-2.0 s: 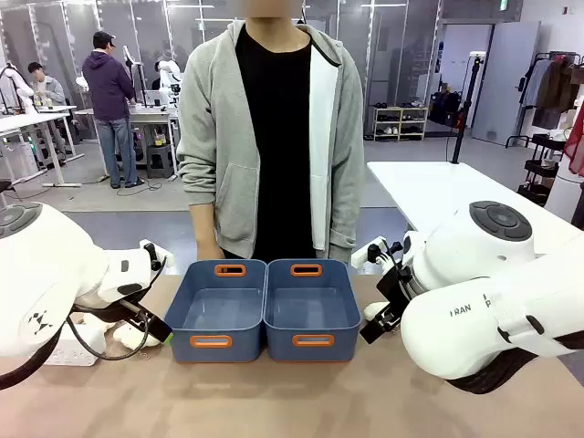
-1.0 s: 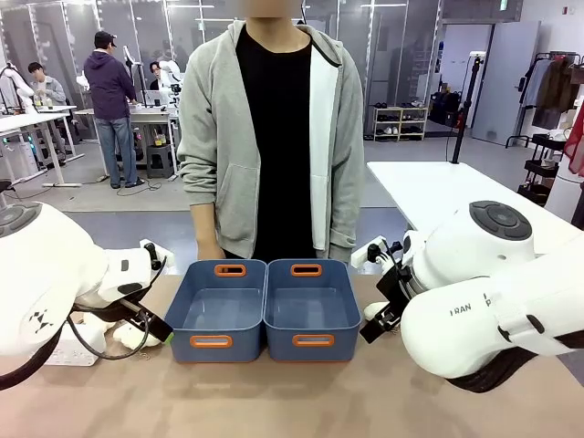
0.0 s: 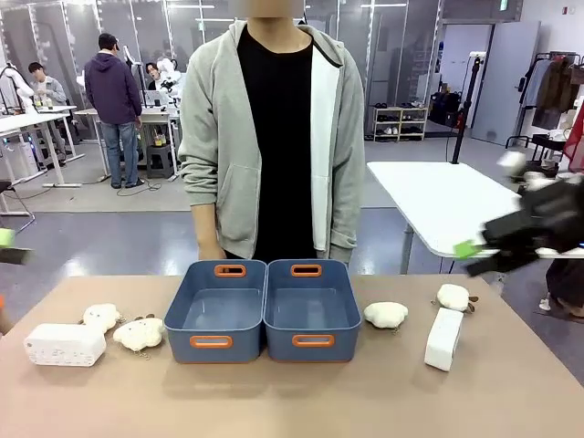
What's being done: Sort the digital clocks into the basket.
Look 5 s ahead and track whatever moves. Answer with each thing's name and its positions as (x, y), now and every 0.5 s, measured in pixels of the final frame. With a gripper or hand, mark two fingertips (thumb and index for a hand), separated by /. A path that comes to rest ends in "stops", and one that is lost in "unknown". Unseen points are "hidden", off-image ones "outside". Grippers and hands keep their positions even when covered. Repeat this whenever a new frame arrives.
white plush keychain: (386, 315) (386, 315) (386, 315) (386, 315) (381, 303) (376, 275) (320, 234) (239, 285) (229, 305) stops
hand on the left: (224, 272)/(215, 283) (229, 270)/(221, 281) (234, 269)/(226, 280) (240, 267)/(232, 278) (248, 264)/(240, 275) (253, 264)/(245, 275) (246, 266)/(238, 277) (226, 266)/(219, 277) (216, 266)/(208, 278) (220, 277)/(213, 289) (238, 273)/(232, 284)
hand on the right: outside outside outside (373, 269)/(388, 282) (375, 297)/(390, 302) (368, 279)/(384, 287) (315, 232)/(323, 250) (227, 289)/(241, 303) (204, 290)/(216, 300) (319, 267)/(326, 272) (352, 256)/(356, 262)
robot's left gripper: (15, 245)/(33, 259) outside outside outside outside outside outside outside outside outside outside
robot's right gripper: (464, 273)/(453, 254) outside outside outside stops

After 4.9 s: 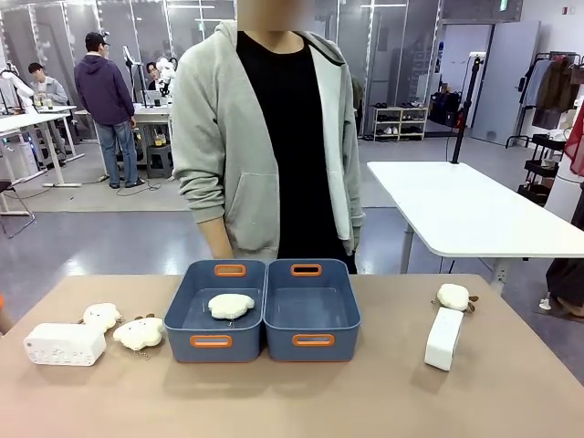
white digital clock: (65, 344) (65, 344) (65, 344) (65, 344) (65, 344) (65, 344) (65, 344) (65, 344) (65, 344) (63, 347) (44, 326)
white plush keychain: (140, 333) (140, 333) (140, 333) (140, 333) (140, 333) (153, 302) (179, 292) (225, 315) (235, 319) stops
hand on the left: (235, 276)/(229, 287) (250, 265)/(243, 275) (244, 258)/(236, 268) (200, 257)/(187, 266) (150, 324)/(124, 327) (164, 302)/(143, 309) (188, 299)/(169, 306) (226, 322)/(206, 326) (234, 278)/(215, 289) (251, 259)/(240, 270) (247, 262)/(240, 272)
hand on the right: (349, 252)/(353, 257) (361, 273)/(368, 282) (357, 284)/(365, 294) (340, 280)/(348, 290) outside outside (342, 277)/(349, 285) (354, 273)/(359, 279) (371, 271)/(374, 277) (360, 274)/(364, 280) (353, 273)/(359, 280)
robot's left gripper: outside outside/(1, 313) outside/(17, 309) (33, 348)/(64, 315) (44, 357)/(72, 325) (44, 352)/(72, 321) (44, 352)/(72, 321) (44, 354)/(72, 323) (48, 371)/(70, 347) (55, 366)/(66, 354) (47, 364)/(59, 346)

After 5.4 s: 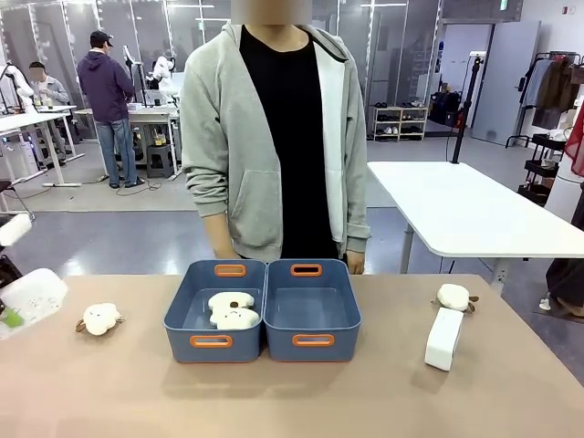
white digital clock: (26, 305) (91, 263) (238, 261) (308, 277) (313, 295) (318, 313) stops
white and brown plush keychain: (454, 297) (454, 297) (454, 297) (454, 297) (454, 297) (454, 297) (454, 298) (453, 299) (452, 300) (423, 288) (384, 255)
hand on the left: (239, 266)/(233, 276) (250, 265)/(242, 275) (258, 252)/(250, 264) (251, 256)/(243, 266) (240, 259)/(232, 270) (229, 262)/(221, 273) stops
hand on the right: (350, 272)/(356, 278) (355, 275)/(360, 281) (364, 280)/(370, 288) (358, 280)/(364, 288) (356, 276)/(363, 283) (354, 273)/(362, 278) (378, 281)/(394, 287) (409, 292)/(435, 299) (429, 299)/(457, 308) (408, 289)/(430, 299) (373, 254)/(392, 268)
robot's left gripper: (19, 329)/(31, 312) (96, 285)/(104, 268) (236, 279)/(240, 263) (306, 291)/(307, 276) (313, 307)/(313, 293) (312, 305)/(311, 284) (295, 288)/(293, 267) (182, 232)/(178, 228) (34, 239)/(46, 248) outside outside

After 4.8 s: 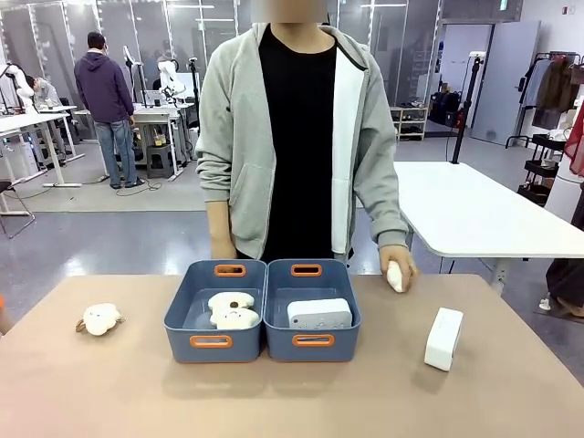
white digital clock: (443, 339) (443, 339) (443, 339) (443, 339) (443, 339) (443, 339) (444, 339) (445, 339) (443, 333) (429, 298) (407, 272)
white and brown plush keychain: (396, 276) (327, 232) (256, 254) (202, 316) stops
white and brown plush keychain: (99, 318) (99, 318) (99, 318) (99, 318) (99, 318) (99, 318) (99, 318) (99, 318) (103, 317) (122, 308) (150, 299)
hand on the left: (235, 262)/(227, 273) (226, 262)/(217, 273) (217, 259)/(209, 270) (210, 255)/(203, 266) (216, 258)/(209, 269) (250, 266)/(243, 276) (222, 266)/(213, 274) (193, 266)/(184, 272) (169, 269)/(158, 274) (160, 283)/(144, 291) (164, 292)/(144, 303)
hand on the right: (385, 277)/(405, 289) (317, 223)/(330, 240) (243, 249)/(255, 262) (182, 327)/(199, 329) (214, 247)/(217, 258) (360, 264)/(365, 268) (355, 264)/(360, 269) (351, 265)/(356, 270) (347, 265)/(352, 270) (344, 265)/(349, 270) (341, 264)/(347, 270)
robot's right gripper: outside outside outside outside (556, 271)/(518, 245) (500, 321)/(453, 300) (479, 332)/(436, 311) (467, 343)/(434, 330) (458, 343)/(440, 337) (457, 333)/(434, 325) (410, 267)/(391, 257)

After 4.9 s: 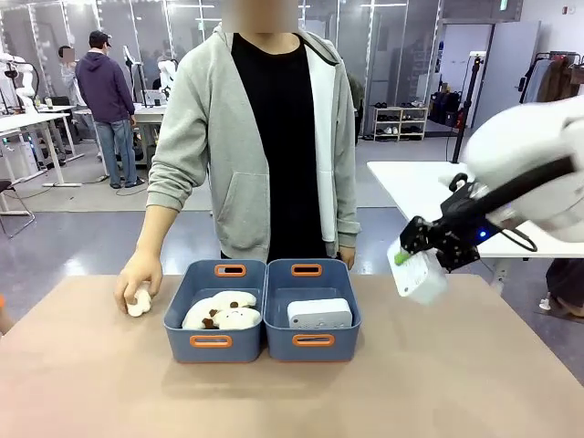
white digital clock: (417, 270) (366, 281) (392, 268) (535, 218) (445, 226) (350, 255) (340, 262) (317, 253) (308, 266) (311, 280) (312, 289)
white and brown plush keychain: (138, 300) (197, 293) (234, 293) (237, 301) stops
hand on the left: (152, 294)/(132, 305) (210, 282)/(192, 298) (240, 272)/(223, 290) (229, 263)/(213, 280) (161, 262)/(148, 270) (113, 250)/(97, 253) (182, 256)/(171, 262) (232, 261)/(224, 271) (242, 263)/(234, 273) (227, 265)/(219, 276) (218, 267)/(210, 278)
hand on the right: (341, 265)/(348, 270) (340, 263)/(347, 270) (340, 263)/(347, 270) (342, 264)/(349, 270) (343, 266)/(351, 272) (342, 265)/(350, 272) (340, 268)/(347, 276) (347, 272)/(354, 280) (349, 275)/(356, 283) outside outside
robot's right gripper: (418, 273)/(398, 263) (350, 297)/(334, 287) (380, 258)/(367, 247) (551, 207)/(553, 186) (420, 232)/(412, 216) (346, 256)/(331, 247) (341, 262)/(325, 254) (312, 245)/(299, 245) (306, 263)/(296, 270) (310, 276)/(300, 285) (317, 272)/(300, 286)

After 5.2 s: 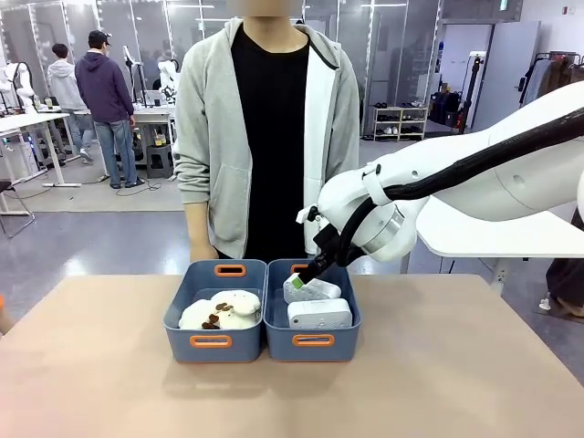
robot's right gripper: (315, 270)/(297, 284) (316, 270)/(298, 284) (315, 270)/(297, 284) (305, 275)/(287, 287) (273, 256)/(244, 254) (337, 240)/(327, 214) (499, 260)/(515, 211) outside outside stops

